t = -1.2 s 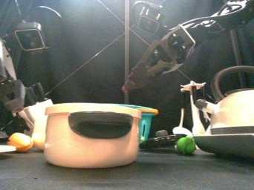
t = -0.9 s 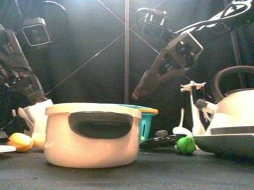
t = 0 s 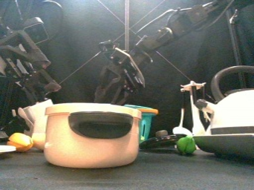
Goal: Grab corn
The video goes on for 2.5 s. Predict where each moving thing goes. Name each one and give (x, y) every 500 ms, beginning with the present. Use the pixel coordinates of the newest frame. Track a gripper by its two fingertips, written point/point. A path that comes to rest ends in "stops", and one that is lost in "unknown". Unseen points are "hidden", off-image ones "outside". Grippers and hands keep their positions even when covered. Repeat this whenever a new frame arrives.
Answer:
right gripper: (94, 109)/(110, 119) (85, 127)/(106, 136) (92, 142)/(108, 147) (103, 140)/(106, 144) (119, 118)/(121, 124) (116, 81)/(118, 87)

